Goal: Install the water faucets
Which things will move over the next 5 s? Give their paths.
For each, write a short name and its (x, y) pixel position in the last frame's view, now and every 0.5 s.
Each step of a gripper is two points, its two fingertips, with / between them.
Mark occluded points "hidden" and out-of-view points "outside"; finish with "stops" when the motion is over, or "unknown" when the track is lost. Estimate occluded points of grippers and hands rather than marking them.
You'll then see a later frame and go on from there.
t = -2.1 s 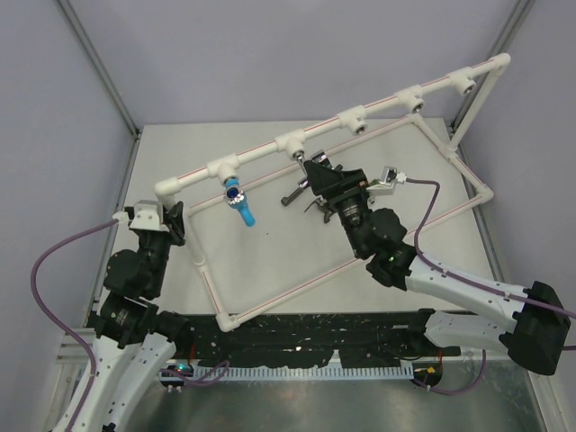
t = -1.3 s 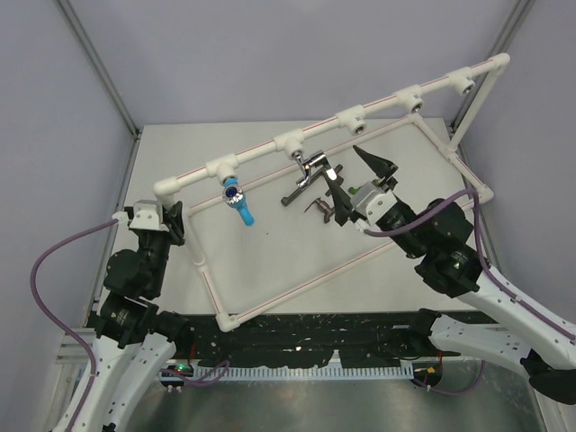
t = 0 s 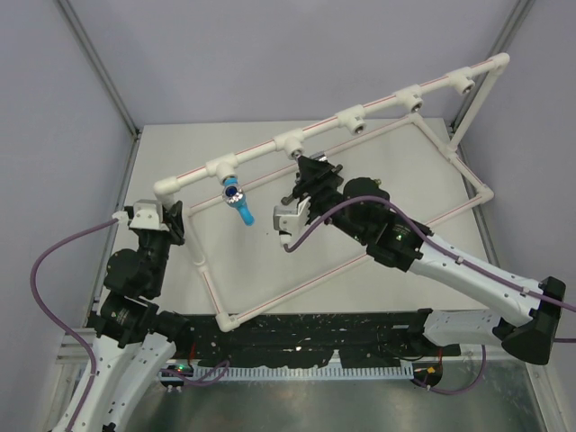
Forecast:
chrome faucet: (311, 169) (304, 173) (296, 175) (296, 174) (297, 174) (296, 175) (290, 171) (301, 162) stops
robot's right gripper: (299, 173)/(299, 159) (291, 166)/(300, 157) (299, 161)/(304, 163) (308, 164)/(331, 154) (307, 186)/(317, 159) (300, 183)/(300, 168) (291, 173)/(296, 160) (296, 164)/(305, 163) (317, 161)/(335, 159) (317, 169)/(337, 142) (313, 177)/(314, 152)

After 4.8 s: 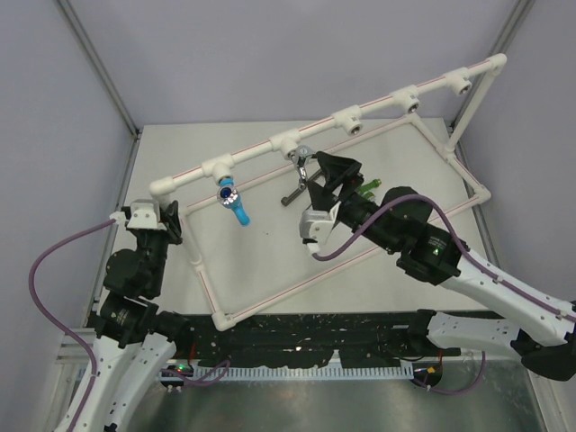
robot's right gripper: (309, 181)/(317, 154) (312, 169)/(308, 147) (307, 165)/(300, 145) (304, 163)/(313, 145) (298, 166)/(327, 154) (308, 177)/(323, 148) (307, 169)/(303, 147) (302, 161)/(295, 143) (302, 157)/(300, 144) (298, 164)/(308, 158) (292, 183)/(316, 159)

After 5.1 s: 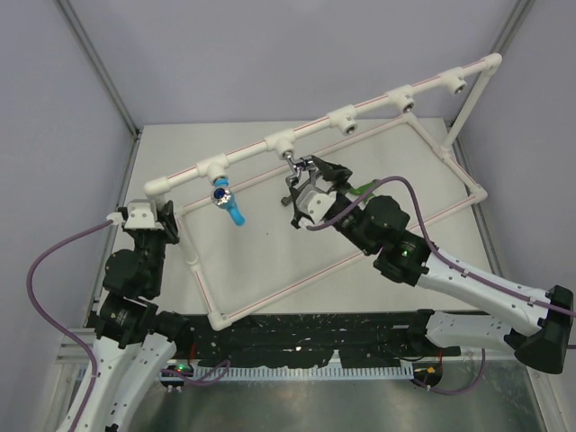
robot's right gripper: (291, 187)/(311, 158) (280, 179)/(289, 160) (288, 162)/(297, 156) (300, 160)/(304, 164) (313, 158)/(335, 138) (297, 193)/(300, 168) (294, 172)/(295, 160) (289, 168)/(296, 160) (292, 164)/(298, 165) (289, 167)/(302, 168) (323, 160)/(344, 148)

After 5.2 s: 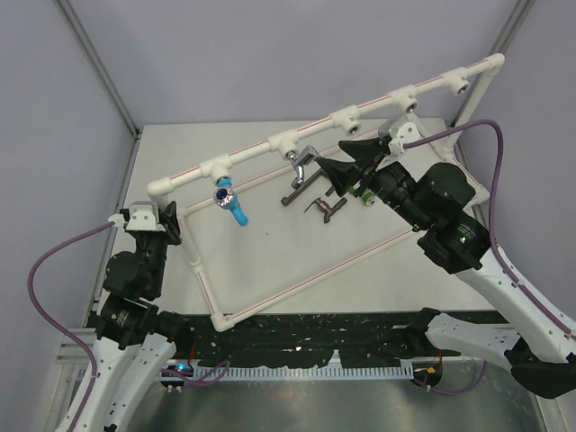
chrome faucet: (304, 163) (304, 163) (305, 163) (305, 163) (304, 163) (305, 167) (305, 167) (305, 167) (303, 167) (300, 172) (297, 175)
robot's right gripper: (320, 159)/(339, 143) (308, 171)/(321, 158) (310, 179)/(316, 172) (304, 182)/(318, 170) (289, 165)/(297, 164) (299, 163)/(300, 168) (327, 166)/(353, 155) (302, 195)/(312, 166) (294, 178)/(302, 157) (288, 169)/(298, 159) (287, 162)/(292, 166)

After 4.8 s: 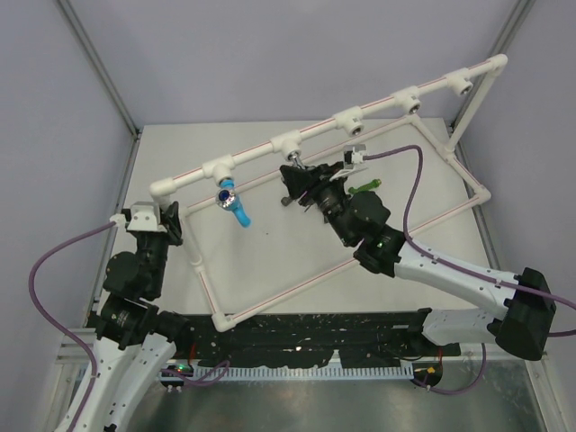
chrome faucet: (298, 175) (296, 175) (297, 175) (297, 175) (296, 175) (294, 175) (292, 168) (301, 161) (304, 161) (304, 162) (307, 166)
robot's right gripper: (283, 167)/(293, 166) (293, 156)/(303, 160) (324, 157)/(348, 144) (301, 188)/(309, 162) (305, 186)/(306, 167) (300, 171)/(300, 159) (295, 169)/(301, 159) (294, 167)/(301, 166) (308, 168)/(327, 158) (290, 149)/(306, 142) (308, 147)/(318, 146)

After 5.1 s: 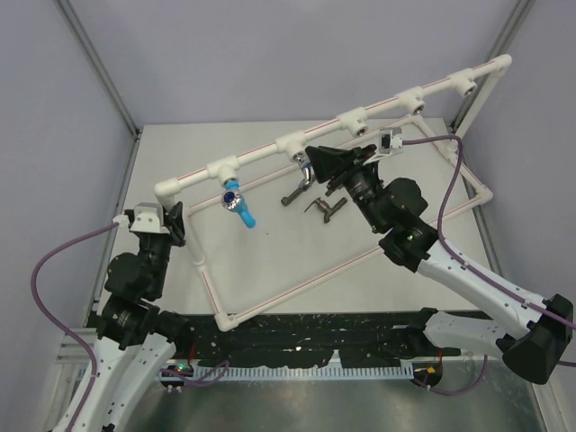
chrome faucet: (308, 166) (310, 169) (309, 170) (304, 172) (297, 176) (296, 175) (296, 175) (295, 175) (294, 174) (303, 164) (307, 163)
robot's right gripper: (311, 147)/(321, 146) (328, 153)/(350, 133) (303, 190)/(313, 162) (292, 171)/(302, 158) (292, 162)/(296, 165) (310, 160)/(323, 163) (314, 177)/(331, 151) (304, 189)/(304, 168) (293, 174)/(290, 164) (290, 165)/(301, 157) (309, 161)/(315, 164)

